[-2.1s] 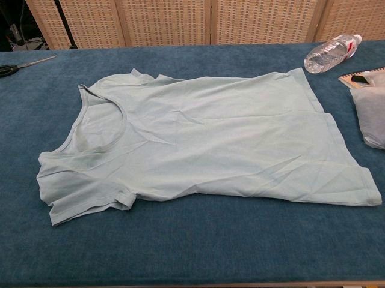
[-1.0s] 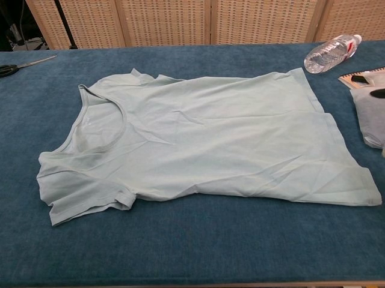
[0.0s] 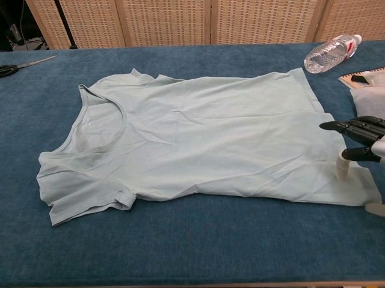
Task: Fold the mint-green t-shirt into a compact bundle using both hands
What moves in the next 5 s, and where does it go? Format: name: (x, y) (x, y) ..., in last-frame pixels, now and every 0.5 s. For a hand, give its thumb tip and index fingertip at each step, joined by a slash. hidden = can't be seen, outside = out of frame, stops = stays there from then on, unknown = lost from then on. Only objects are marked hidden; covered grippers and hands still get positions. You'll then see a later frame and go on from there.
left robot hand: outside outside outside outside outside (1, 202)/(14, 179) (31, 197)/(40, 176) (49, 200)/(59, 181) (44, 199)/(55, 182) (51, 189)/(58, 182) (50, 185)/(55, 183)
right robot hand: (366, 208)/(342, 178) (371, 201)/(350, 180) (365, 194)/(356, 185) (362, 192)/(359, 187) (359, 188)/(356, 182) (363, 181)/(360, 175) stops

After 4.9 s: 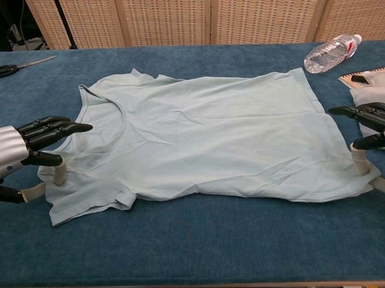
mint-green t-shirt: (202, 143) (200, 143) (193, 161) (188, 189) (184, 211) (182, 204) (179, 176) (178, 162) (179, 154) (179, 149) (180, 149)
left robot hand: (53, 185)/(58, 183) (37, 184)/(42, 181) (11, 217)/(12, 211) (0, 255)/(0, 247) outside (0, 224)/(1, 216) (8, 141)/(13, 135) (42, 105)/(48, 102) (51, 96)/(55, 93) (51, 94)/(55, 90) (53, 98)/(57, 94)
right robot hand: (366, 179)/(363, 173) (363, 190)/(359, 184) (379, 235)/(374, 229) (384, 278)/(384, 272) (384, 284)/(384, 282) (379, 241)/(377, 233) (347, 138)/(342, 132) (325, 120)/(324, 114) (321, 110)/(321, 105) (322, 112)/(320, 106) (331, 116)/(319, 90)

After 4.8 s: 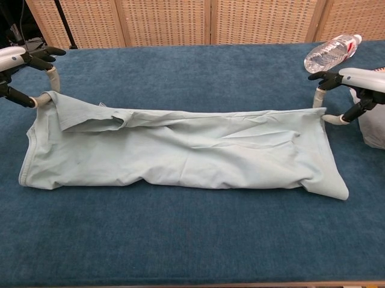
left robot hand: (52, 96)/(56, 92) (54, 100)/(57, 96) (54, 111)/(64, 82) (59, 121)/(76, 65) (96, 133)/(119, 76) (122, 140)/(146, 84) (126, 137)/(147, 84) (122, 128)/(145, 79) (120, 118)/(145, 71) (109, 104)/(134, 59) (105, 93)/(129, 41)
right robot hand: (322, 117)/(316, 109) (344, 114)/(323, 62) outside outside outside outside outside outside outside outside outside

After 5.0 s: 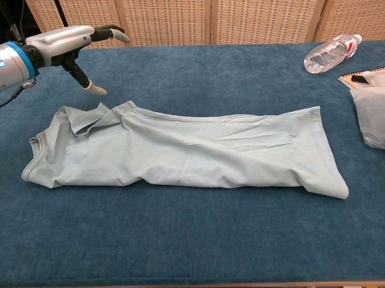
left robot hand: (105, 93)/(129, 41) (92, 120)/(123, 68) (85, 135)/(119, 83) (84, 129)/(115, 79) (87, 111)/(114, 63) (87, 105)/(112, 59) (74, 90)/(97, 39) (42, 111)/(75, 60) (40, 124)/(57, 99) (41, 131)/(56, 115) (41, 138)/(56, 123)

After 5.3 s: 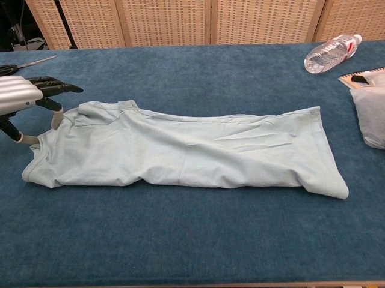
mint-green t-shirt: (182, 148) (182, 148) (182, 148) (182, 148) (182, 148) (182, 148) (182, 148) (182, 148) (164, 147) (100, 143) (41, 140)
left robot hand: (41, 141)/(54, 128) (37, 142)/(53, 129) (36, 144)/(53, 130) (37, 144)/(53, 133) (38, 143)/(49, 134) (41, 141)/(48, 134) (45, 137)/(51, 133) (44, 136)/(49, 132) (24, 131)/(28, 127) (0, 126)/(2, 122) outside

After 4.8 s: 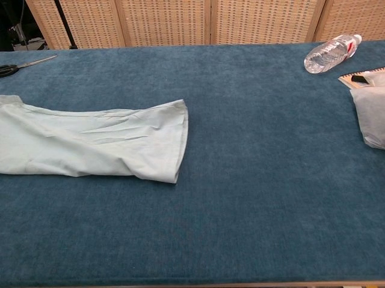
mint-green t-shirt: (45, 140) (35, 140) (44, 137) (61, 133) (79, 134) (88, 137) (90, 138) stops
left robot hand: outside outside outside (35, 70)/(41, 63) (58, 78)/(66, 72) (94, 93)/(103, 87) (121, 108)/(128, 104) (135, 117)/(146, 113) (143, 116)/(172, 99) (144, 109)/(185, 64) (105, 109)/(148, 65)

